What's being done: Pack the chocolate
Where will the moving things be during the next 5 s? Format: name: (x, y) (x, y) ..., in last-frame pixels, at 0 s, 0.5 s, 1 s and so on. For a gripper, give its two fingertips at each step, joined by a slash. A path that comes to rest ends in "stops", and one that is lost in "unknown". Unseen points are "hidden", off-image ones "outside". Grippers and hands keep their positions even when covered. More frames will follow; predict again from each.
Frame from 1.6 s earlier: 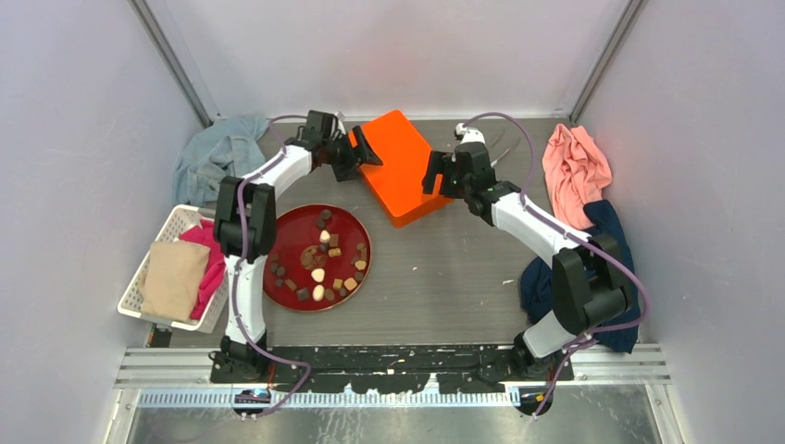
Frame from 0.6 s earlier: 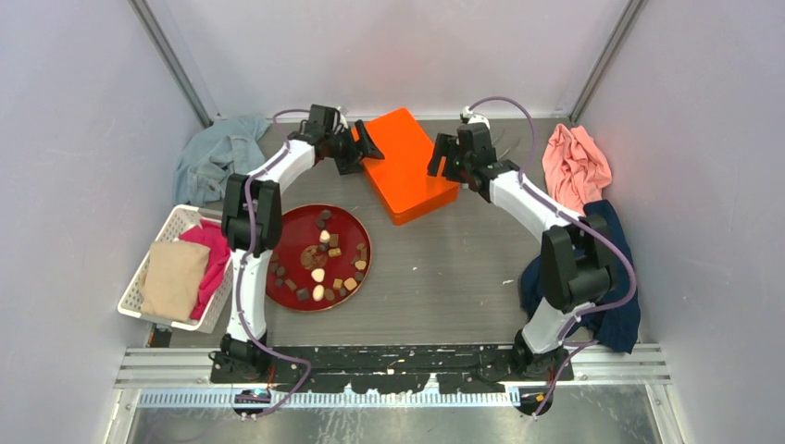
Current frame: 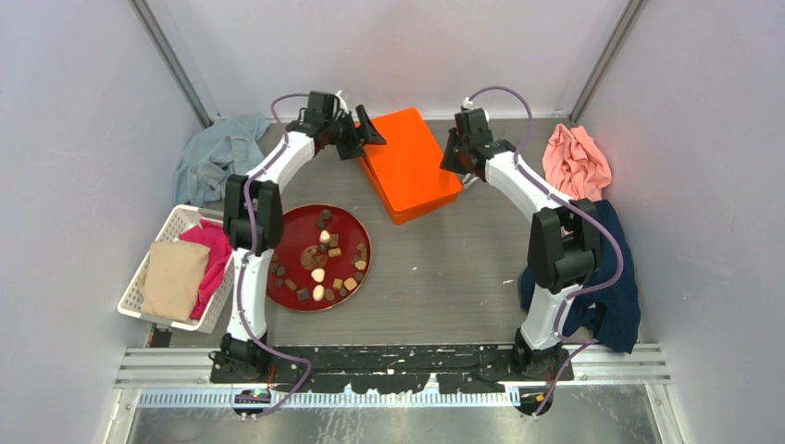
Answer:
robot's left gripper: (367, 154)/(385, 142) (353, 159)/(373, 146) (346, 142)/(365, 126) (347, 146)/(365, 130) (348, 145)/(366, 128) (349, 147)/(366, 130) (342, 146)/(360, 131) (342, 138)/(359, 122) (345, 130)/(359, 113) (352, 129)/(363, 110) (354, 127)/(364, 108)
robot's right gripper: (443, 165)/(449, 166) (444, 150)/(462, 158) (434, 130)/(450, 142) (423, 120)/(440, 135) (412, 118)/(427, 133) (410, 116)/(426, 130) (436, 115)/(459, 129) (421, 209)/(450, 212) (418, 229)/(447, 230) (415, 230)/(443, 229) (410, 220)/(436, 215)

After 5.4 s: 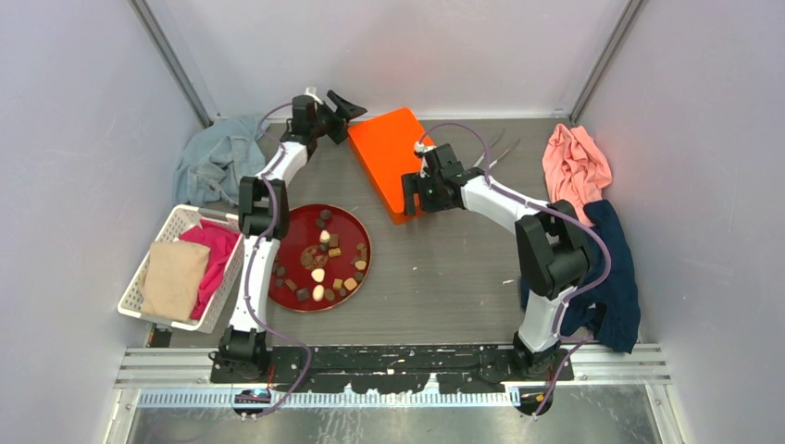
orange box lid: (404, 161) (402, 158) (402, 158) (402, 158) (411, 163) (416, 179) (420, 195) stops
orange box base: (404, 168) (402, 167) (402, 167) (402, 167) (411, 172) (416, 187) (420, 202) stops
robot's left gripper: (355, 128)/(364, 110) (354, 129)/(364, 111) (352, 133)/(363, 115) (354, 134)/(366, 117) (363, 138)/(373, 121) (368, 151)/(379, 134) (367, 157)/(382, 143) (348, 127)/(372, 120) (362, 138)/(387, 135) (369, 134)/(393, 132) (370, 136)/(395, 134)
robot's right gripper: (407, 212)/(433, 208) (407, 210)/(433, 205) (420, 158)/(449, 161) (439, 146)/(464, 157) (433, 155)/(455, 168) (435, 178)/(456, 191) (440, 189)/(464, 201) (452, 131)/(479, 141) (435, 166)/(456, 171) (448, 251)/(464, 252) (450, 255)/(460, 255)

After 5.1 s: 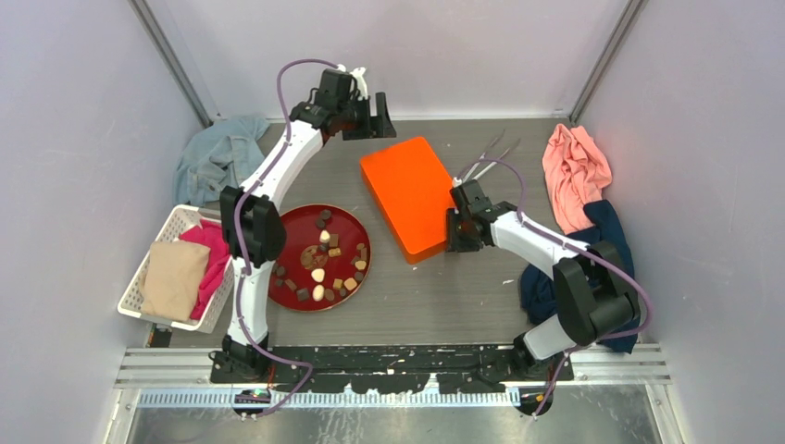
robot's left gripper: (371, 136)/(396, 134) (372, 138)/(397, 136) (374, 149)/(399, 148) (374, 152)/(398, 152) (359, 116)/(386, 116) (352, 141)/(379, 141) (346, 136)/(374, 135) (344, 139)/(372, 139) (346, 140)/(373, 140) (343, 146)/(370, 146) (340, 146)/(368, 146)
robot's right gripper: (448, 249)/(458, 249) (447, 244)/(458, 244) (432, 159)/(443, 160) (437, 144)/(442, 146) (423, 130)/(426, 131) (422, 120)/(423, 120) (415, 108)/(416, 108) (420, 107)/(422, 107) (426, 91)/(428, 91) (419, 145)/(421, 146) (464, 173)/(467, 174)

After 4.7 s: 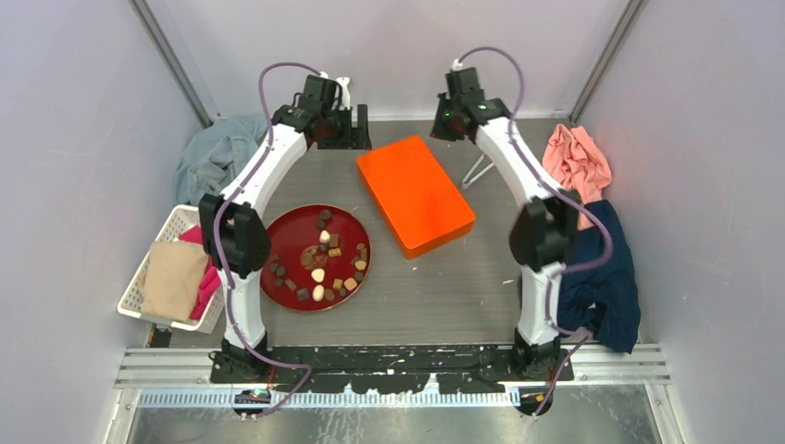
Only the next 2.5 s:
robot's left gripper: (342, 146)/(370, 146) (341, 148)/(369, 147) (343, 154)/(371, 153) (342, 154)/(371, 153) (319, 135)/(351, 130) (278, 128)/(319, 122)
robot's right gripper: (432, 135)/(435, 135) (464, 221)/(467, 221) (465, 194)/(469, 194) (461, 205)/(465, 206) (512, 121)/(542, 137) (550, 133)/(577, 164)

